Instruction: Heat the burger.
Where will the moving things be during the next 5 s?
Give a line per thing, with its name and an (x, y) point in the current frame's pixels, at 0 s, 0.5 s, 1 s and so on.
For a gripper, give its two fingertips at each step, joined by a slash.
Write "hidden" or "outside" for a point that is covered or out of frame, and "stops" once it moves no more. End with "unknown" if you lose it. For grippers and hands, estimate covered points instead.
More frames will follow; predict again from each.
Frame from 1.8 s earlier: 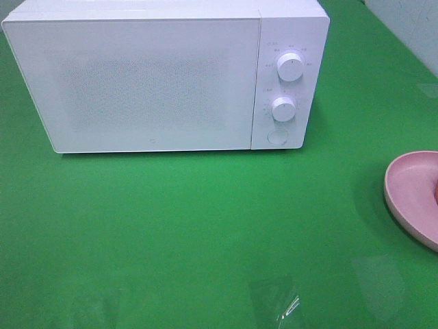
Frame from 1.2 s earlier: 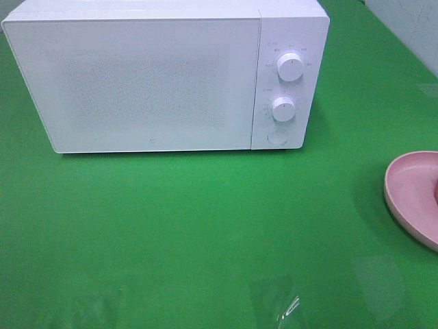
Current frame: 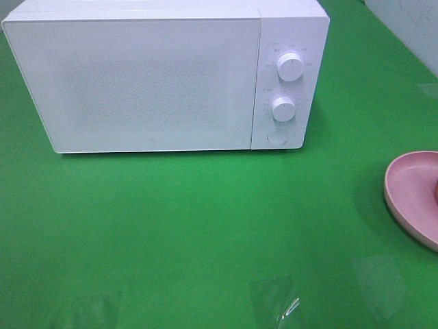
black robot gripper: outside outside (400, 60)/(407, 60) (355, 90)/(362, 90) (304, 112)/(311, 112) (278, 119)/(285, 119) (278, 128)/(283, 131) (282, 137)/(285, 141) (282, 143)/(283, 148) (282, 145)/(282, 149) (280, 139)/(280, 144)

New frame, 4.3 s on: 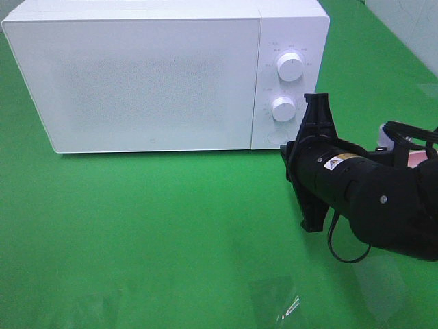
white microwave door: (136, 86) (136, 86) (136, 86) (136, 86) (136, 86) (136, 86) (136, 86) (136, 86) (136, 86) (121, 102) (98, 130)
black robot gripper: (283, 147)/(283, 151) (281, 142)/(281, 146) (279, 136)/(279, 141) (276, 136)/(276, 141) stops

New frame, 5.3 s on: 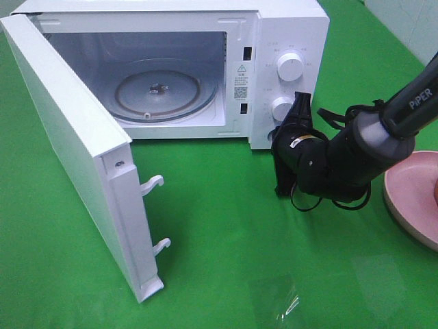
black robot gripper: (276, 134)/(276, 138) (282, 132)/(282, 136) (288, 129)/(288, 133) (292, 121)/(292, 126) (297, 120)/(298, 124) (305, 136)/(308, 139) (314, 158)/(319, 161) (358, 167)/(365, 169) (413, 169)/(430, 167) (423, 167)/(437, 163) (412, 175)/(437, 168)

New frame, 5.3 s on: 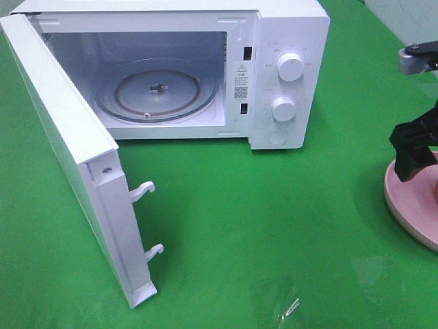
pink plate: (437, 202) (437, 202) (437, 202) (437, 202) (437, 202) (437, 202) (437, 195) (437, 189) (437, 186) hidden hidden
black robot gripper: (402, 181)/(437, 171) (393, 210)/(437, 199) (378, 227)/(430, 215) (386, 226)/(423, 216) (393, 225)/(417, 218) (400, 224)/(410, 219) (415, 218)/(424, 212) (421, 212)/(431, 206) (424, 211)/(434, 206) (433, 235)/(437, 228) (436, 253)/(437, 244)

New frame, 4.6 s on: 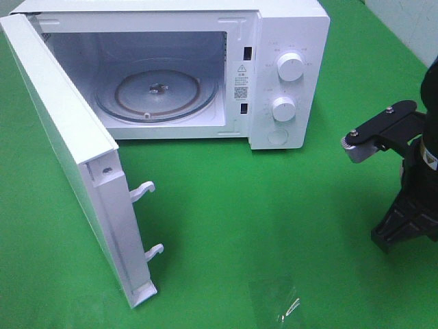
pink plate: hidden hidden hidden (437, 229) (426, 236) (404, 235) (386, 219) (348, 215) (311, 213) (274, 213) (256, 211)
burger with lettuce: hidden hidden hidden (437, 204) (437, 209) (415, 203) (393, 180) (343, 171) (299, 165) (257, 164) (235, 165)
black robot gripper: (435, 241)/(437, 233) (436, 256)/(437, 247) (437, 271)/(437, 262) (436, 284)/(437, 274) (434, 293)/(437, 282) (428, 289)/(430, 276) (417, 266)/(420, 253) (385, 257)/(387, 243) (351, 256)/(353, 243) (321, 257)/(324, 244) (309, 253)/(312, 240)

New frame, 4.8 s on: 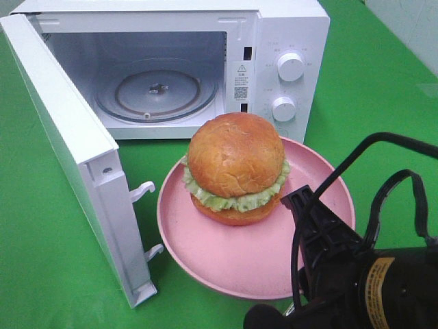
pink plate: (256, 215) (255, 204) (255, 192) (254, 181) (247, 177) (240, 173) (232, 167) (222, 157) (212, 147) (193, 136) (180, 128)
burger with lettuce: (235, 168) (234, 161) (232, 155) (231, 148) (225, 143) (220, 137) (213, 131) (203, 124) (194, 118) (178, 107) (168, 101)
black robot gripper: (308, 258)/(311, 245) (311, 245)/(313, 233) (314, 233)/(316, 220) (317, 220)/(319, 208) (309, 219)/(309, 210) (301, 217)/(299, 212) (292, 210)/(289, 205) (281, 193)/(281, 187) (271, 177)/(272, 169) (248, 162)/(248, 153) (230, 151)/(231, 143)

